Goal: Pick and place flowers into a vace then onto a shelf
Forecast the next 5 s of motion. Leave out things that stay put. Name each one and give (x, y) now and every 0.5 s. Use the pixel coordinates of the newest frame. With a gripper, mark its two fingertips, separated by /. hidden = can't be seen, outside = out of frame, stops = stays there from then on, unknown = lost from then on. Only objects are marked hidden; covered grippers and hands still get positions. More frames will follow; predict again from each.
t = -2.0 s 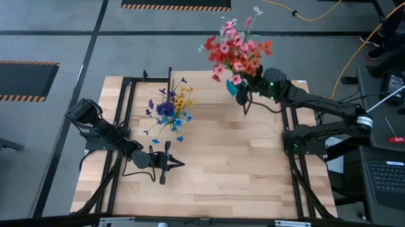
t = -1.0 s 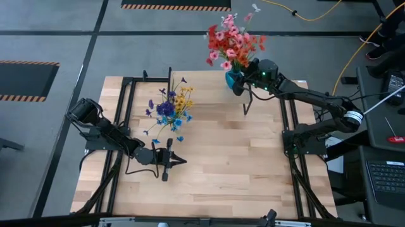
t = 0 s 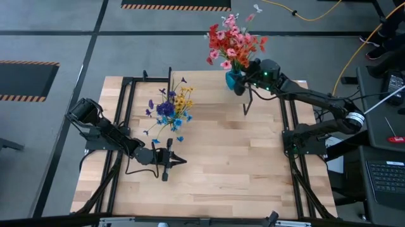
robot's left gripper: (187, 162)/(187, 162) (187, 162)/(187, 162) (187, 162)/(187, 162) (187, 162)/(187, 162) (183, 160)/(183, 160) (173, 144)/(174, 145) (169, 135)/(172, 141) (166, 125)/(173, 133) (168, 125)/(175, 133) (171, 122)/(178, 129) (173, 120)/(180, 127)
robot's right gripper: (229, 74)/(235, 67) (233, 75)/(238, 68) (234, 76)/(239, 68) (242, 78)/(248, 70) (241, 96)/(241, 95) (233, 115)/(233, 115) (233, 124)/(233, 123) stops

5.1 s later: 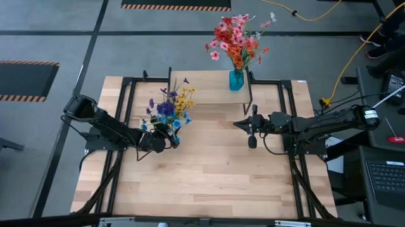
clear glass vase: (175, 124) (175, 124) (176, 124) (177, 124) (175, 120) (174, 104) (177, 90) (182, 81) stops
blue, purple and yellow bouquet: (171, 110) (172, 110) (176, 111) (178, 113) (176, 109) (173, 87) (175, 68) (181, 57) (180, 56) stops
robot's left gripper: (175, 120)/(181, 127) (175, 117)/(182, 124) (177, 116)/(184, 122) (184, 117)/(188, 123) (183, 118)/(186, 124) (183, 100)/(185, 107) (187, 80)/(189, 87) (187, 72)/(190, 78) stops

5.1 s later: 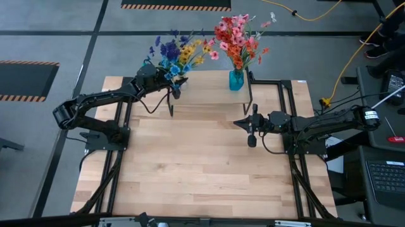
robot's left gripper: (184, 72)/(188, 78) (183, 71)/(187, 78) (180, 72)/(185, 80) (175, 75)/(179, 83) (165, 76)/(169, 85) (159, 93)/(160, 97) (153, 103)/(153, 103) (155, 104)/(155, 104) (158, 108)/(158, 108) (159, 112)/(159, 112) (160, 114)/(160, 114)

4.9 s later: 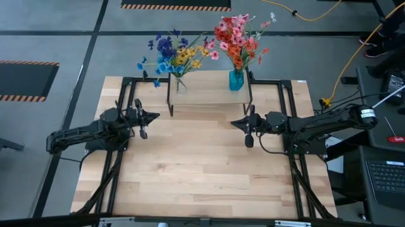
robot's left gripper: (160, 115)/(160, 115) (159, 110)/(159, 110) (158, 107)/(158, 107) (159, 110)/(159, 110) stops
robot's right gripper: (231, 124)/(232, 123) (239, 123)/(239, 122) (248, 125)/(248, 125) (248, 127)/(248, 126) (248, 127)/(248, 126) (251, 131)/(250, 130) (254, 134)/(254, 133) stops

